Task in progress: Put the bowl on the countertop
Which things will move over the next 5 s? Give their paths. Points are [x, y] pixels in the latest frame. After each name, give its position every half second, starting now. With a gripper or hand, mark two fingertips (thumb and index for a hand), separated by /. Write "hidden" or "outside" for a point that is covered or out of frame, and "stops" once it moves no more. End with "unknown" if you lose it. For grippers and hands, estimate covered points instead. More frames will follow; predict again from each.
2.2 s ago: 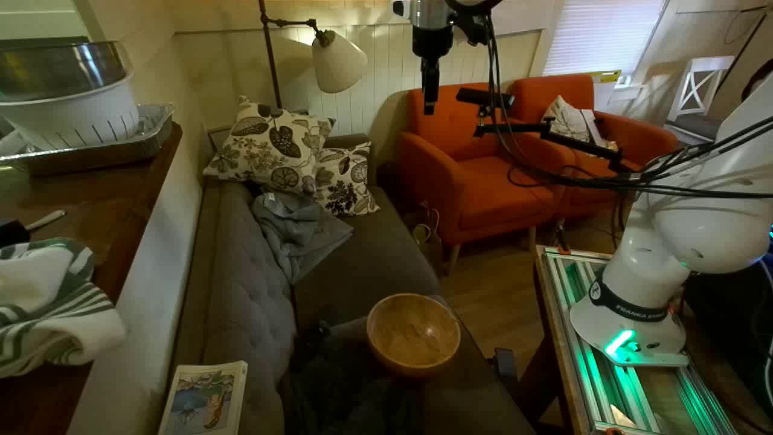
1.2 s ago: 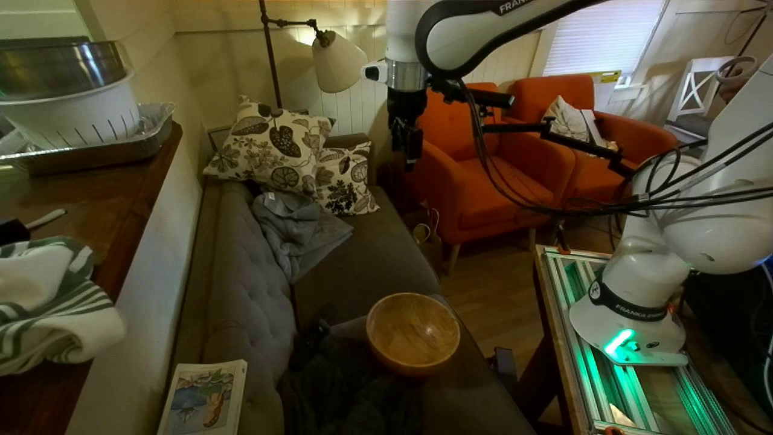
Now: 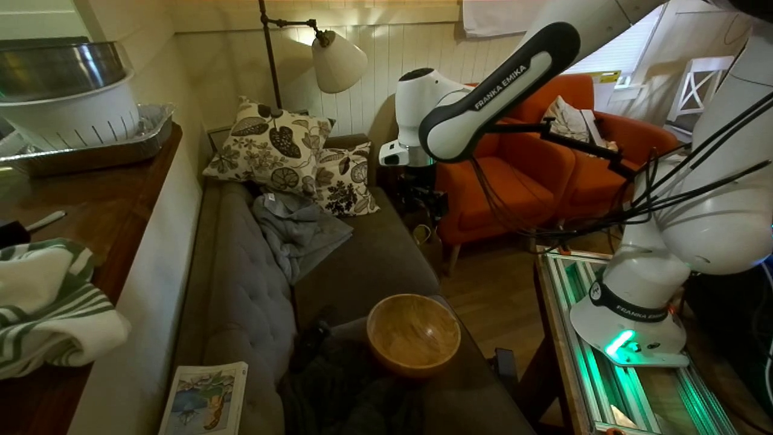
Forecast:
human hand: outside outside [746, 89]/[745, 97] [760, 54]/[762, 64] [765, 59]/[756, 70] [768, 57]/[759, 68] [752, 70]/[742, 83] [743, 80]/[732, 94] [748, 82]/[736, 95] [755, 76]/[743, 89] [765, 58]/[754, 70]
gripper: [410, 210]/[434, 224] [411, 239]/[430, 251] [408, 258]/[417, 274] [407, 265]/[414, 281] [392, 283]/[395, 302] [389, 280]/[392, 300] [378, 288]/[388, 304] [381, 299]/[397, 308] [382, 305]/[398, 310] [381, 309]/[389, 313] [383, 307]/[384, 309]

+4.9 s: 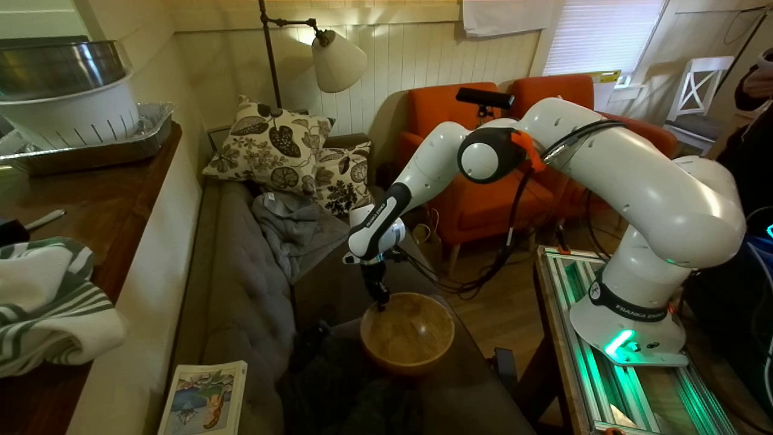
wooden bowl: [407, 334] [399, 329] [387, 309] [386, 289] [377, 283] [363, 257] [364, 218] [341, 184] [327, 181] [276, 150] [219, 143]
human hand: [762, 71]/[750, 82] [765, 26]/[757, 38] [749, 18]/[738, 29] [749, 59]/[738, 70] [752, 57]/[740, 68] outside outside outside outside outside outside
gripper: [382, 308]/[384, 310] [385, 301]/[386, 303] [387, 276]/[387, 278] [397, 260]/[396, 262] [389, 261]/[388, 263] [380, 230]/[379, 232] [380, 188]/[379, 190] [367, 154]/[365, 156] [352, 153]/[350, 154] [308, 110]/[306, 112] [244, 106]/[240, 106]

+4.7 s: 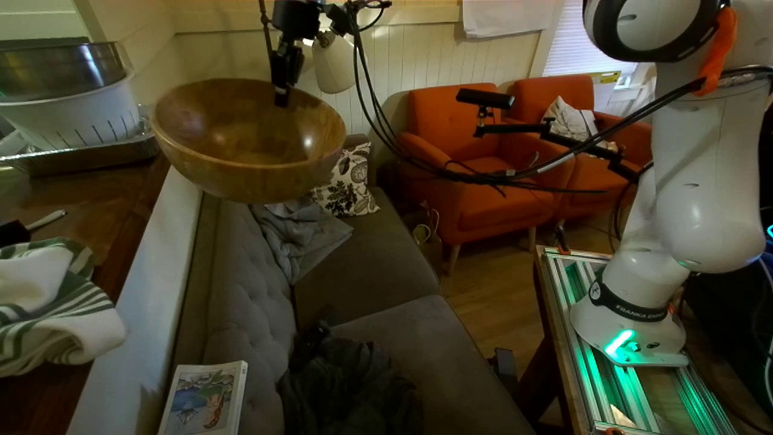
wooden bowl: [249, 139] [192, 147] [172, 155] [103, 149] [54, 214] [67, 165] [84, 143] [98, 153] [93, 145] [85, 146] [75, 160]
human hand: outside outside outside [714, 46]/[705, 55] [737, 65]/[723, 76] [701, 50]/[686, 63] [695, 45]/[679, 58] [719, 46]/[706, 56] [718, 46]/[705, 55] [721, 55]/[709, 65] [732, 47]/[720, 58]
gripper: [283, 104]/[281, 105] [249, 115]/[246, 116] [236, 124]/[232, 125] [175, 114]/[171, 114] [124, 156]/[119, 156] [131, 152]/[124, 152] [189, 113]/[183, 113] [198, 141]/[191, 141] [200, 136]/[193, 134] [199, 145]/[191, 143] [181, 158]/[172, 156]

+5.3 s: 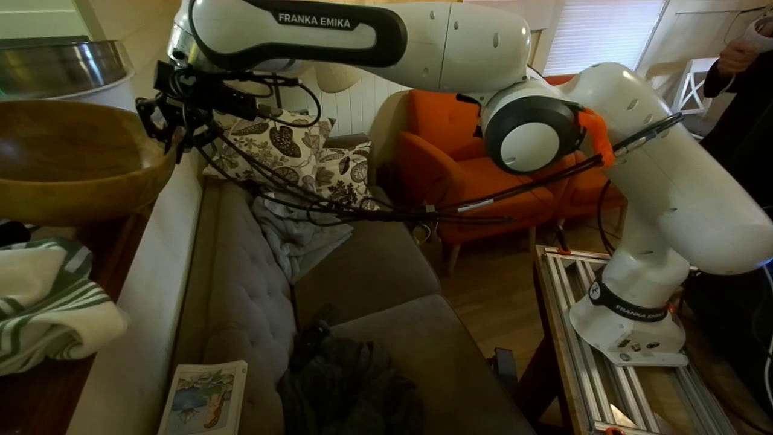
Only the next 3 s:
wooden bowl: [63, 162] [66, 167] [60, 173] [56, 179] [53, 180] [49, 180] [46, 180]
human hand: [733, 45]/[721, 57] [732, 49]/[719, 62] [731, 51]/[718, 64] [732, 53]/[718, 67] [737, 40]/[724, 53] [742, 19]/[731, 31] [746, 4]/[737, 14]
gripper: [176, 160]/[168, 158] [179, 157]/[171, 156] [173, 140]/[146, 135] [167, 142]/[154, 139] [160, 146]/[147, 143] [156, 135]/[119, 122] [178, 102]/[114, 81]

